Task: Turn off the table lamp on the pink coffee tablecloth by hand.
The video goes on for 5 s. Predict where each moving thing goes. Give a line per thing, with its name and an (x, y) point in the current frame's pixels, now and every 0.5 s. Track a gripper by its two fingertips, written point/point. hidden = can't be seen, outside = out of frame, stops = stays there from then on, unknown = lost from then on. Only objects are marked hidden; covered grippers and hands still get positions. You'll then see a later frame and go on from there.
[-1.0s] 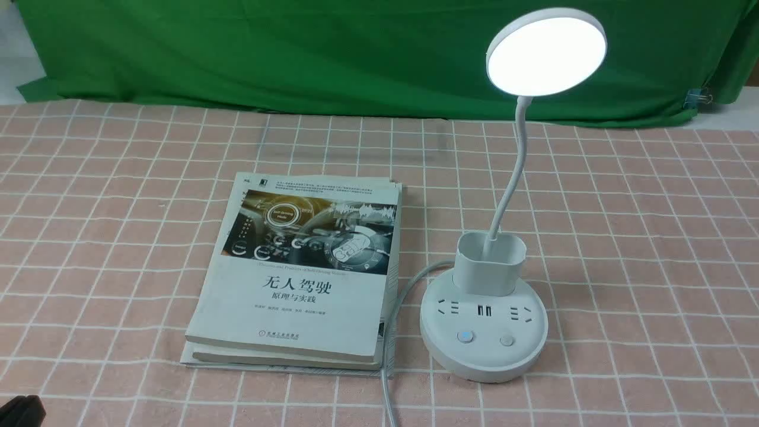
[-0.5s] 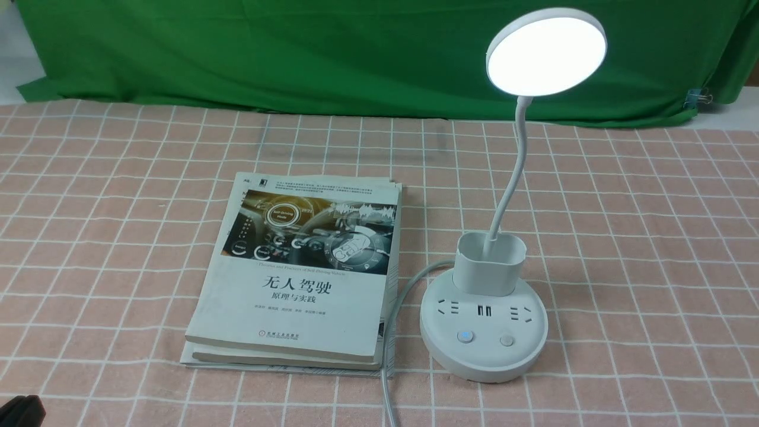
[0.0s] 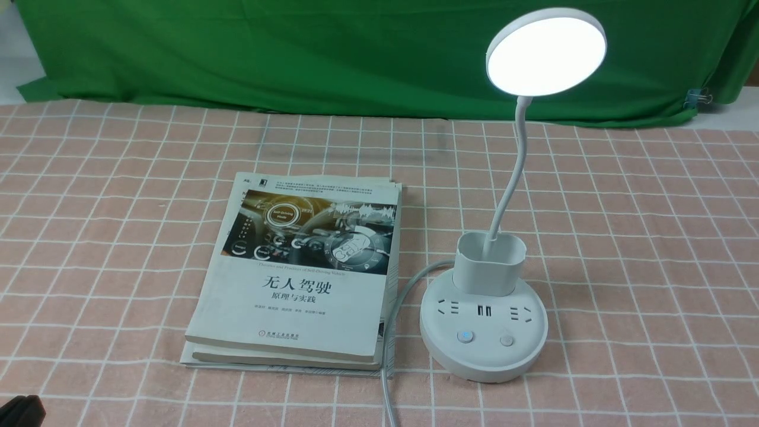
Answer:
robot's right gripper: outside outside outside (736, 312)/(744, 312) (512, 313)/(516, 312) (483, 307)/(486, 306) (482, 299)/(485, 298) (488, 317)/(491, 316) (488, 297)/(491, 296) (487, 311)/(490, 310) (487, 311)/(491, 310)

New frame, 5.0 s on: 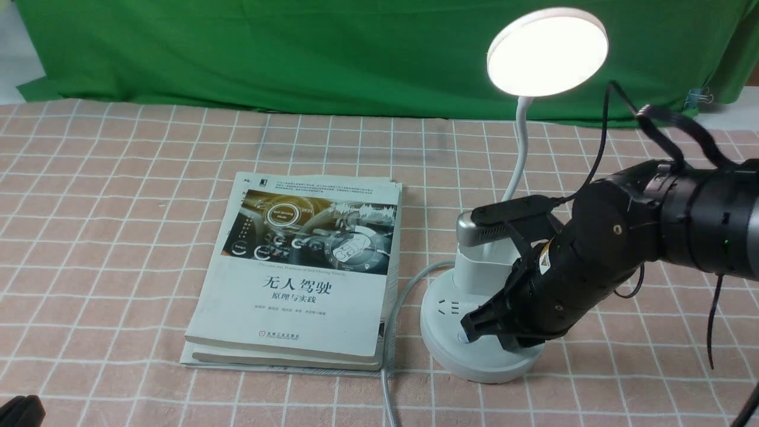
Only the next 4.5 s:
robot's right gripper: (487, 311)/(491, 310) (494, 295)/(498, 294) (602, 383)/(606, 381) (625, 339)/(629, 337) outside outside outside outside outside outside

